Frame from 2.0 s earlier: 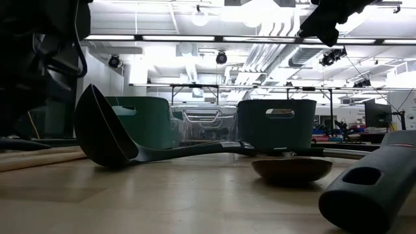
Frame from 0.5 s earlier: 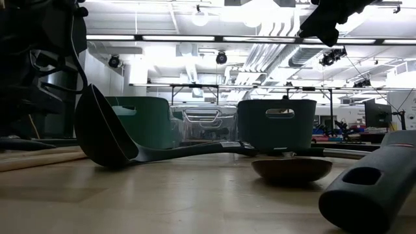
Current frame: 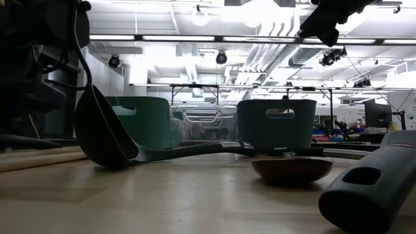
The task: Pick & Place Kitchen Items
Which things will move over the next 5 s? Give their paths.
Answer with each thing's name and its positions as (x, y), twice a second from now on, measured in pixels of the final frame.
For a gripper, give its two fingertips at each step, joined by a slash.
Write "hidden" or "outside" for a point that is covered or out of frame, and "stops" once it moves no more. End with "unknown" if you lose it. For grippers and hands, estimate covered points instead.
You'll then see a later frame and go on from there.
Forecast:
black plastic spatula: (10, 142) (10, 116) (29, 66) (68, 40) (151, 58) (152, 72) (152, 86) (151, 106) hidden hidden hidden
robot's left gripper: outside outside (59, 75)/(65, 73) (123, 42)/(128, 40) (167, 37)/(170, 34) (164, 38)/(167, 36) (159, 64)/(162, 64) (158, 91)/(162, 92) (154, 107)/(158, 108) (154, 109)/(157, 109) (151, 109)/(159, 110)
robot's right gripper: (300, 29)/(300, 36) (301, 29)/(300, 36) (301, 29)/(300, 36) (301, 29)/(300, 36) (301, 29)/(300, 36) (300, 34)/(300, 39) (299, 39)/(301, 44) (300, 42)/(301, 47) stops

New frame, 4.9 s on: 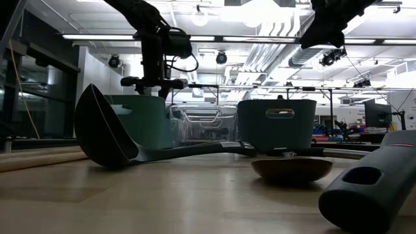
robot's left gripper: (151, 109)/(159, 110) (151, 105)/(160, 106) (161, 85)/(170, 84) (174, 57)/(183, 54) (178, 41)/(188, 34) (166, 33)/(175, 26) (158, 24)/(165, 17) (158, 25)/(164, 18) stops
robot's right gripper: (300, 43)/(302, 47) (300, 43)/(301, 47) (300, 44)/(302, 48) (303, 46)/(304, 50) (313, 51)/(314, 56) (337, 53)/(338, 60) (366, 41)/(367, 51) (372, 44)/(376, 53) (399, 70)/(406, 79) outside outside

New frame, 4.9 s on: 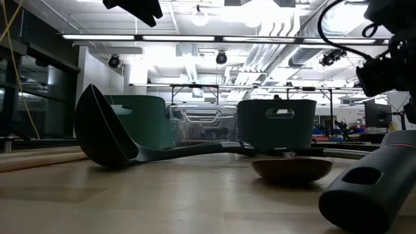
turner with thick dark grey handle: (384, 175) (382, 174) (380, 172) (376, 170) (375, 159) (355, 121) (298, 62) (260, 30) (252, 37) (244, 44) (243, 42)
robot's left gripper: (156, 25)/(161, 19) (156, 26)/(161, 19) (155, 26)/(160, 19) (155, 26)/(160, 19) (155, 26)/(160, 19) (155, 26)/(160, 19) (157, 25)/(162, 17) (174, 13)/(177, 6) (190, 15)/(191, 8) (198, 29)/(203, 35) (201, 45)/(203, 48)
robot's right gripper: outside outside outside (415, 142)/(415, 143) (408, 99)/(408, 99) (407, 57)/(407, 57) (363, 31)/(363, 31) (327, 37)/(327, 37) (305, 39)/(305, 39) (296, 39)/(296, 39) (294, 39)/(294, 39)

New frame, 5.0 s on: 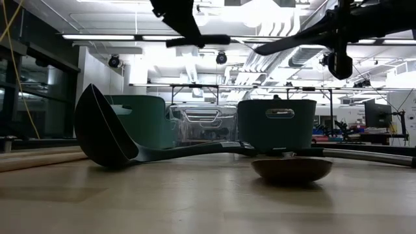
turner with thick dark grey handle: (243, 42) (243, 41) (243, 41) (239, 41) (221, 47) (193, 57) (165, 68) (148, 77) (141, 88) (137, 100) hidden
robot's left gripper: (201, 45)/(203, 48) (196, 47)/(199, 50) (197, 50)/(198, 50) (197, 50)/(198, 49) (186, 54)/(189, 54) (168, 50)/(173, 50) (143, 63)/(148, 64) (133, 70)/(138, 72) (129, 79)/(134, 81) (126, 94)/(132, 95) (121, 103)/(127, 104)
robot's right gripper: (294, 39)/(294, 39) (294, 37)/(294, 37) (294, 37)/(294, 37) (297, 28)/(296, 36) (300, 21)/(299, 43) (301, 19)/(298, 40) (299, 26)/(297, 45) (297, 30)/(297, 48) stops

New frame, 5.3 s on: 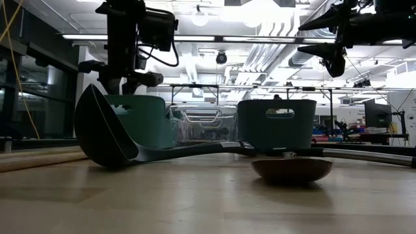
robot's left gripper: (119, 105)/(125, 107) (114, 105)/(127, 109) (115, 102)/(129, 105) (117, 91)/(132, 92) (75, 75)/(93, 78) (33, 88)/(57, 92) (21, 129)/(47, 131) (26, 133)/(52, 136) (30, 140)/(62, 143) (25, 157)/(56, 159) (24, 158)/(46, 160)

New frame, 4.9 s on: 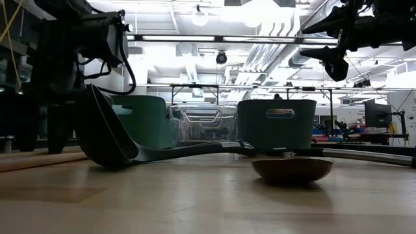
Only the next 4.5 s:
light wooden spoon: (39, 153) (39, 153) (39, 152) (43, 133) (67, 95) (113, 66) (185, 60) (202, 66) (205, 73) (207, 79)
robot's left gripper: (24, 158)/(48, 160) (29, 159)/(38, 159) (37, 153)/(45, 153) (52, 137)/(60, 137) (94, 105)/(102, 103) (151, 69)/(158, 65) (195, 55)/(201, 50) (210, 46)/(214, 42) (204, 50)/(207, 47) (203, 74)/(207, 72)
robot's right gripper: (302, 34)/(300, 53) (302, 34)/(300, 53) (302, 33)/(300, 52) (303, 33)/(300, 52) (303, 33)/(300, 52) (303, 33)/(300, 52) (303, 33)/(300, 52) (302, 34)/(300, 53) (300, 38)/(299, 56) (298, 43)/(298, 60)

